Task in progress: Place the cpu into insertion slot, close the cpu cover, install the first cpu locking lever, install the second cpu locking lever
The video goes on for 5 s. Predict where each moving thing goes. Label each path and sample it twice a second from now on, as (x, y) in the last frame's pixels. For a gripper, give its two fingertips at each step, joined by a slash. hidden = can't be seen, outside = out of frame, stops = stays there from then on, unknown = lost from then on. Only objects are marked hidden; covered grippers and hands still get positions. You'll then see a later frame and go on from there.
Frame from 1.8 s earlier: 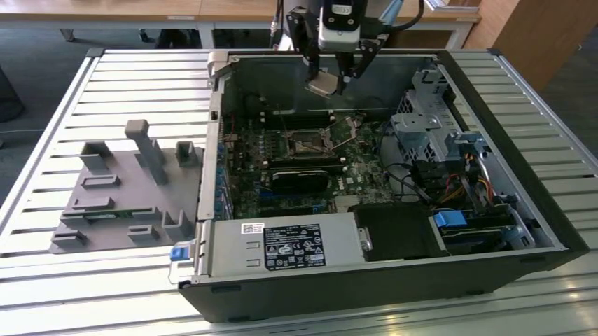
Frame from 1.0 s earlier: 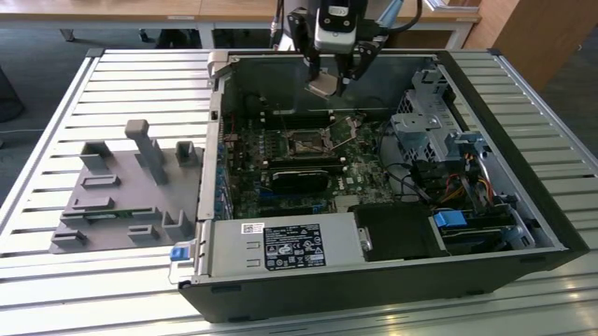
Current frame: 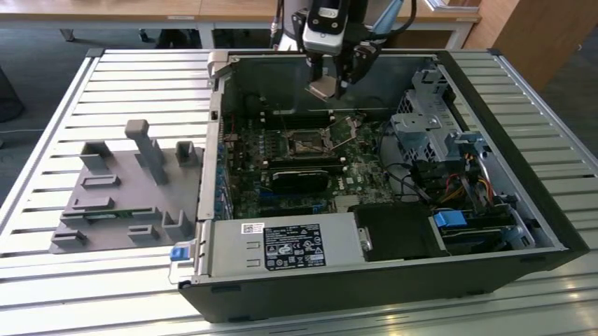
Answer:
silver cpu chip: (324, 87) (324, 88) (323, 89) (321, 91) (321, 92) (320, 93) (320, 94) (320, 96) (319, 98) stops
gripper: (336, 103)/(316, 90) (336, 104)/(316, 90) (334, 105)/(315, 91) (333, 107)/(315, 92) (332, 108)/(315, 92) (331, 109)/(315, 93) (330, 111)/(316, 95) (329, 113)/(316, 96) (328, 116)/(317, 98) stops

